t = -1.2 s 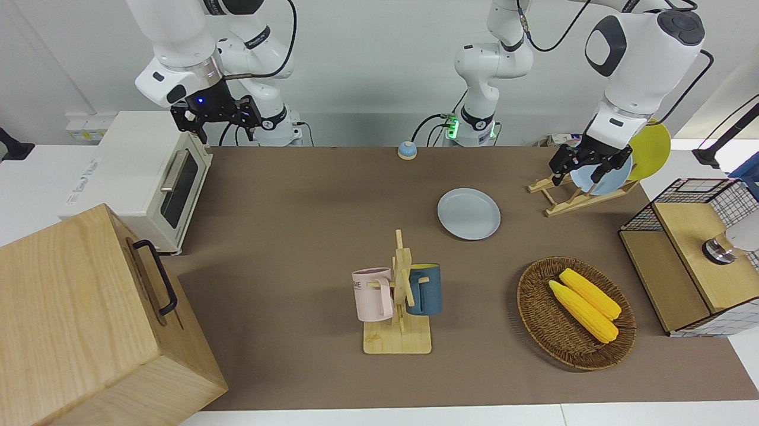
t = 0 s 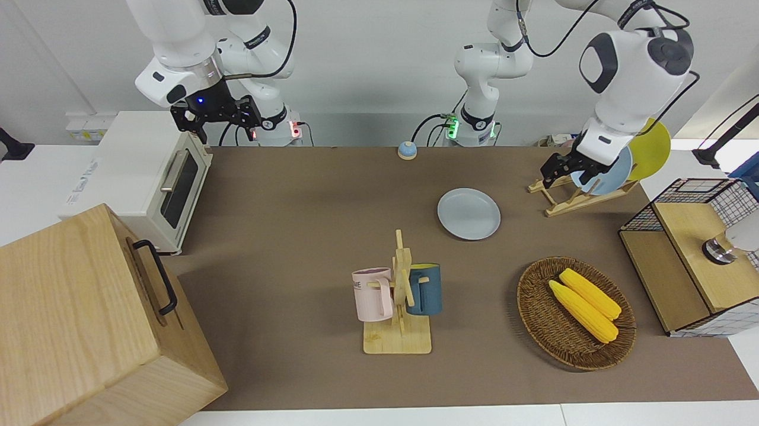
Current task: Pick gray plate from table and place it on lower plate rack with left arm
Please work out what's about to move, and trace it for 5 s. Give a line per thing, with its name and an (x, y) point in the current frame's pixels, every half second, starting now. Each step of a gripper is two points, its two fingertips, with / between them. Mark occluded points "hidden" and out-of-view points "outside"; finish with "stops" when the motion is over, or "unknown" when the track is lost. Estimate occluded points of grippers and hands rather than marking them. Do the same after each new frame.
gray plate: (468, 214) (468, 214) (468, 214) (468, 214) (468, 215) (465, 216) (465, 216) (474, 208) (487, 198) (529, 174) (561, 165)
right gripper: (546, 187)/(582, 183) (520, 196)/(552, 192) (500, 202)/(527, 197) (487, 207)/(510, 203) (484, 213)/(496, 210) (487, 212)/(491, 211) (490, 209)/(494, 208) (501, 200)/(505, 199) (515, 190)/(520, 188) (560, 161)/(564, 160) (591, 146)/(595, 145)

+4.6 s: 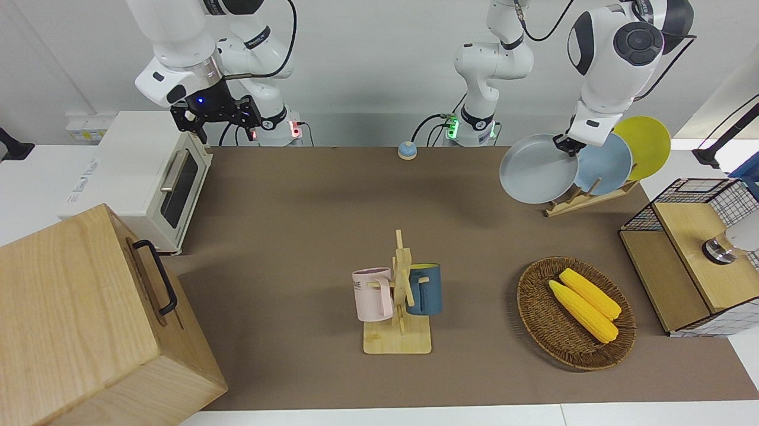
gray plate: (538, 169) (567, 164) (595, 159) (590, 165) (583, 170) (568, 179) stops
right gripper: (570, 155)/(574, 154) (597, 144)/(600, 143) (623, 133)/(626, 133) (612, 139)/(616, 139) (601, 144)/(605, 144) (580, 156)/(583, 156) (573, 160)/(578, 160) (567, 160)/(582, 159) (549, 163)/(572, 158) (530, 166)/(563, 158) (526, 172)/(563, 166)

